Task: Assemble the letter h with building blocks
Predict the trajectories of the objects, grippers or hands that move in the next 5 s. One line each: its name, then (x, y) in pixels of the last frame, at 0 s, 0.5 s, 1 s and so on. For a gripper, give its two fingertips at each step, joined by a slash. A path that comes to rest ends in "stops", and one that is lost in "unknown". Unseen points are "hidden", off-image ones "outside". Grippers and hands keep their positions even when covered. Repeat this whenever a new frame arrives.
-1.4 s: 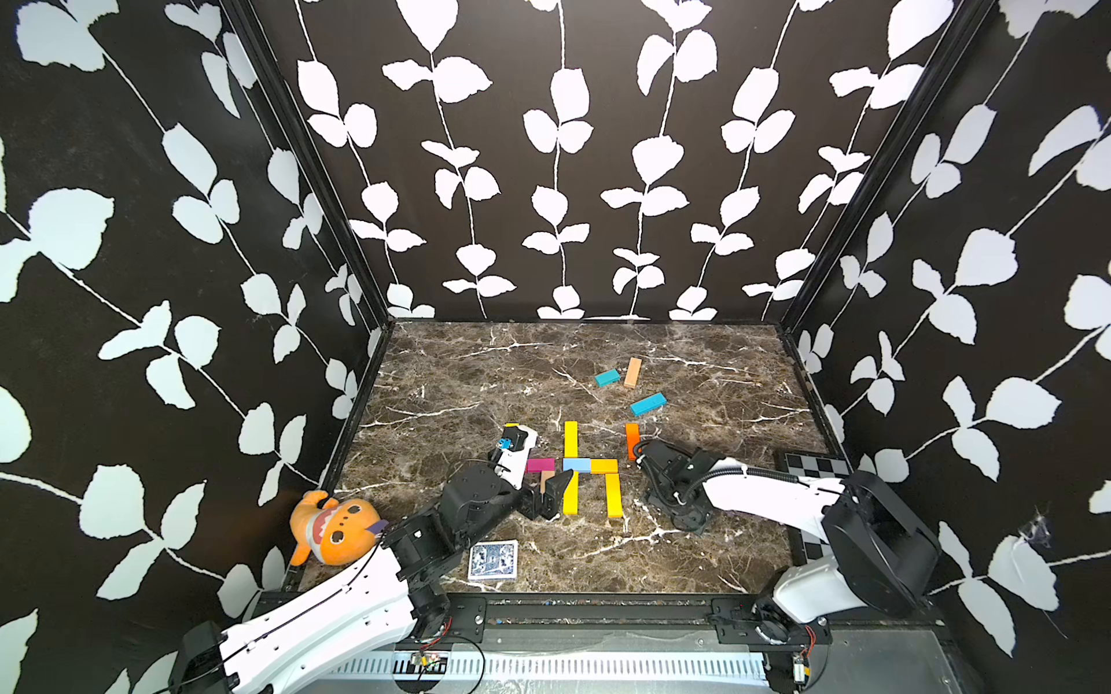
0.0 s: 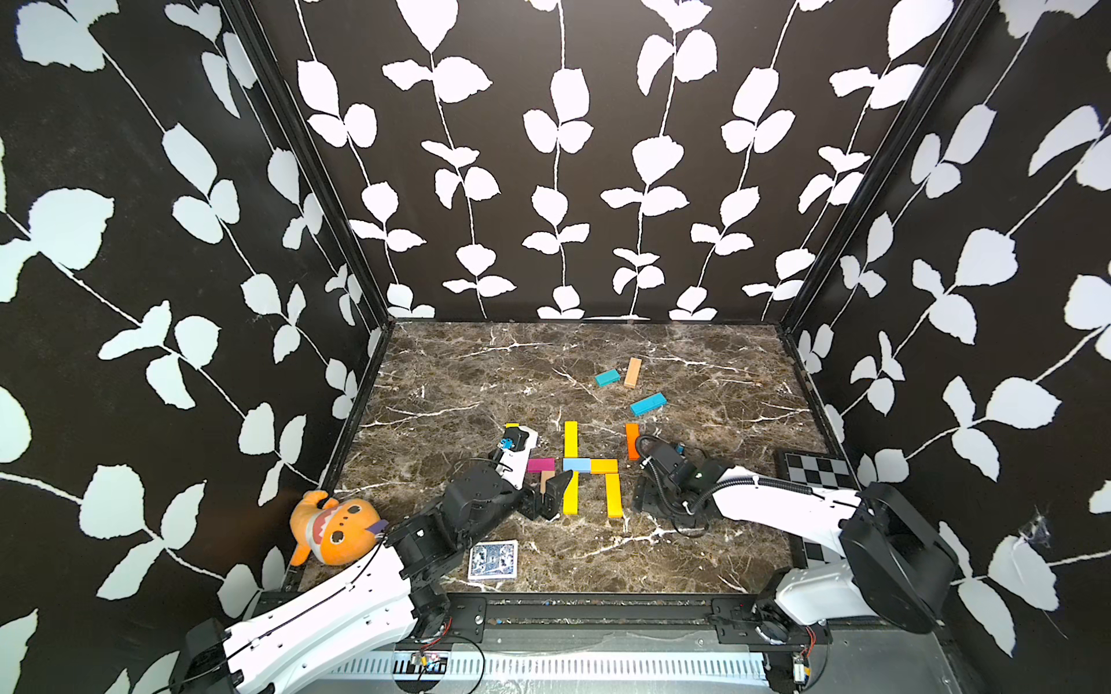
right gripper: (635, 505)/(649, 486) (638, 501)/(651, 483) (641, 498)/(652, 480) (640, 492)/(649, 474) (636, 485)/(643, 467) (633, 481)/(639, 461) (630, 477)/(635, 456) (630, 476)/(635, 455) (630, 475)/(635, 455) (634, 470)/(639, 448) (637, 475)/(642, 448)

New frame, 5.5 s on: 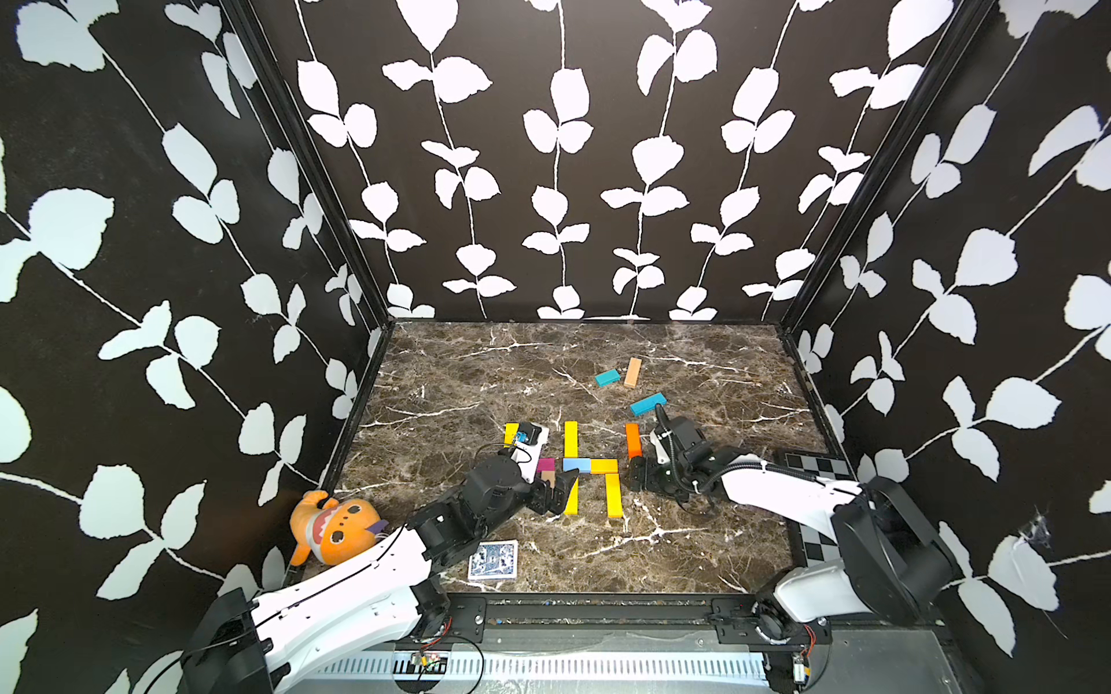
right gripper: (627, 484)/(630, 462) (623, 479)/(628, 456) (622, 475)/(627, 454) (623, 462)/(628, 440) (618, 411)/(620, 387) (599, 399)/(587, 380) (595, 394)/(583, 375) (596, 391)/(585, 372) stops

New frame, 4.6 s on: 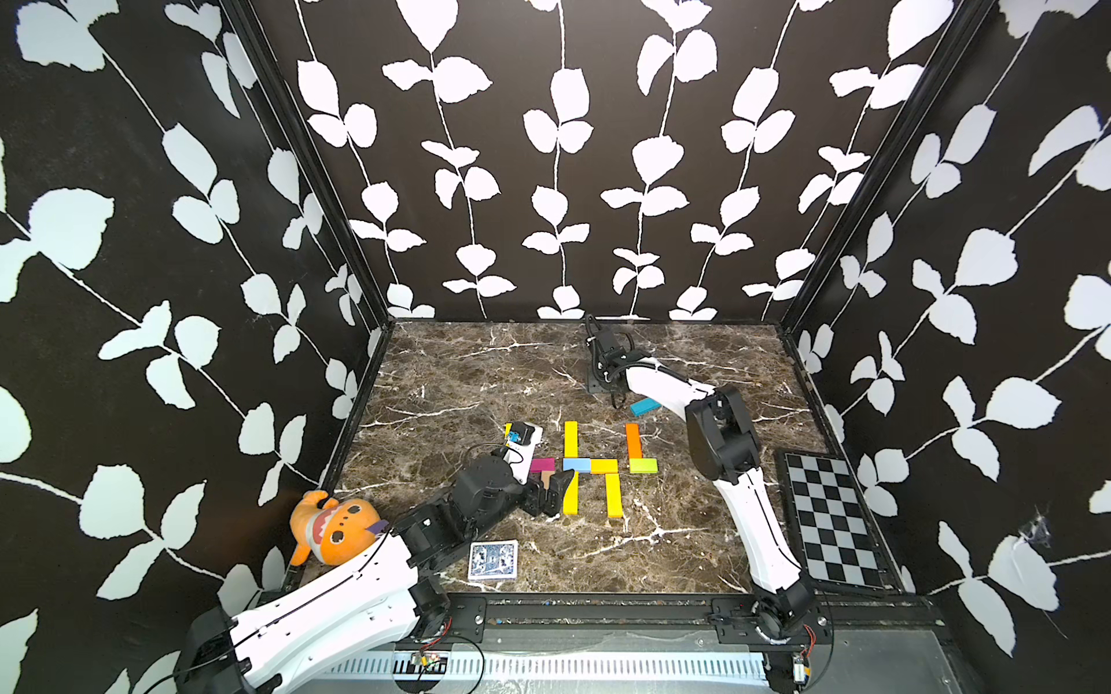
right gripper: (602, 392)/(592, 373) (604, 393)/(593, 374) (605, 393)/(595, 374) (616, 407)/(607, 387) (646, 460)/(644, 438) (671, 496)/(674, 476) (674, 501)/(678, 480) (677, 506)/(682, 484) (674, 505)/(679, 481) (669, 499)/(672, 475) (671, 496)/(673, 475)

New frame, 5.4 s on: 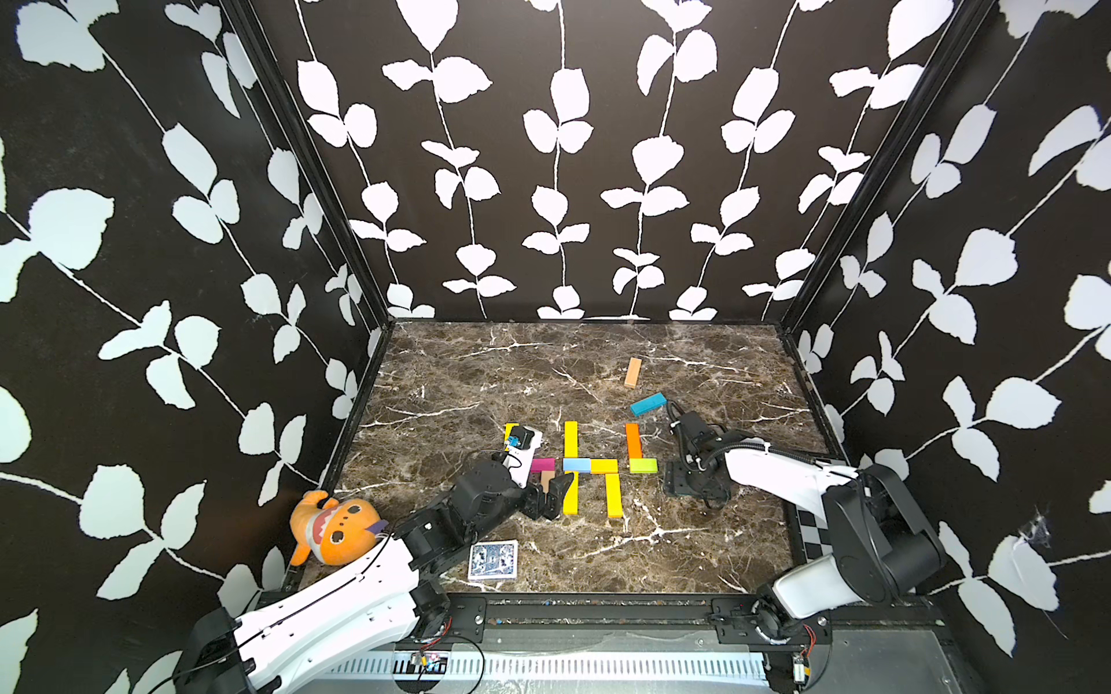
right gripper: (670, 494)/(673, 474) (673, 494)/(675, 474) (671, 487)/(673, 467) (669, 480)/(670, 460) (667, 474)/(668, 455) (667, 474)/(668, 455) (665, 474)/(667, 455) (669, 465)/(669, 441) (681, 469)/(681, 444) (686, 470)/(686, 449) (689, 470)/(688, 454)

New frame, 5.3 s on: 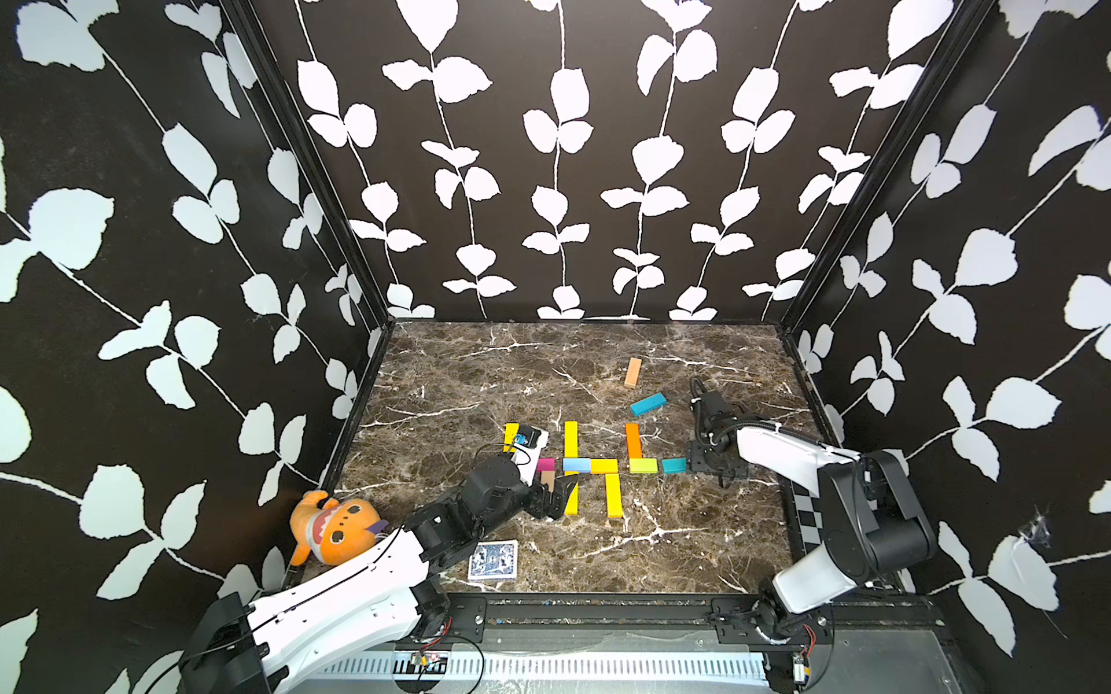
long cyan-blue block: (647, 404) (647, 404) (647, 404) hidden hidden hidden (653, 407) (665, 416) (675, 429) (651, 482) hidden
right gripper: (691, 470)/(689, 456) (689, 470)/(687, 456) (684, 468)/(684, 455) (675, 453)/(666, 437) (665, 438)/(648, 420) (658, 424)/(638, 405) (660, 418)/(642, 401) (667, 424)/(651, 409) (673, 434)/(660, 416) (651, 510)/(644, 484) (628, 517)/(647, 508)

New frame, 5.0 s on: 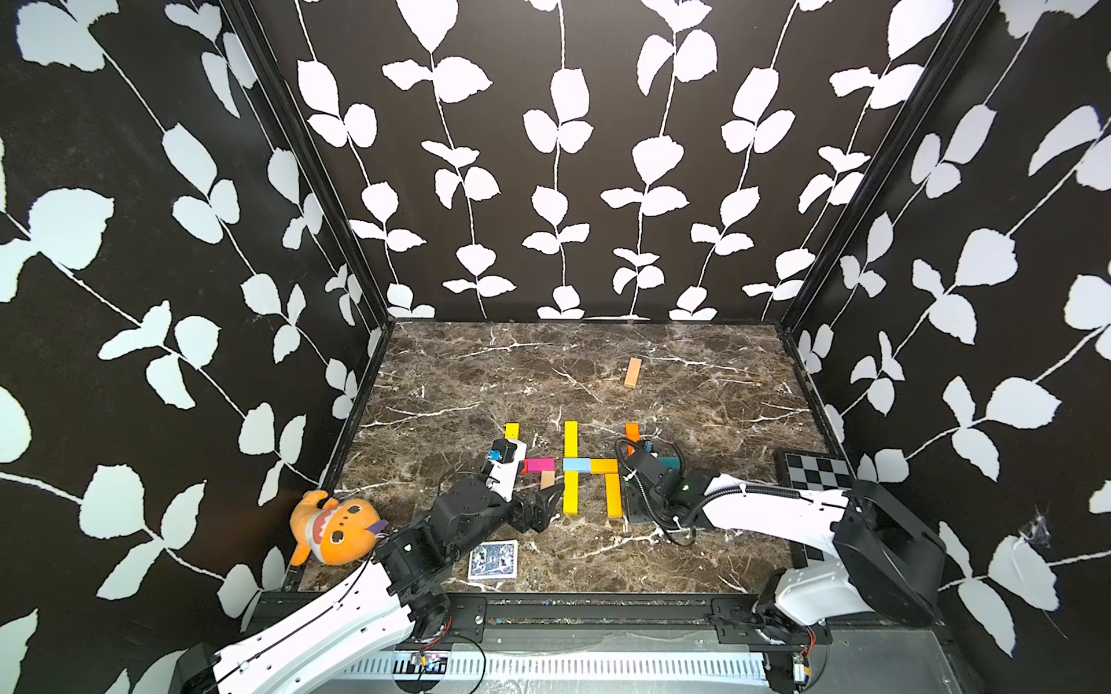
right gripper: (628, 517)/(647, 508) (627, 515)/(647, 506) (627, 512)/(647, 504) (626, 510)/(647, 503) (626, 509)/(647, 502) (625, 509)/(647, 502) (625, 493)/(647, 489) (624, 456)/(647, 457) (623, 418)/(647, 425) (615, 379)/(639, 389) (618, 376)/(641, 383)

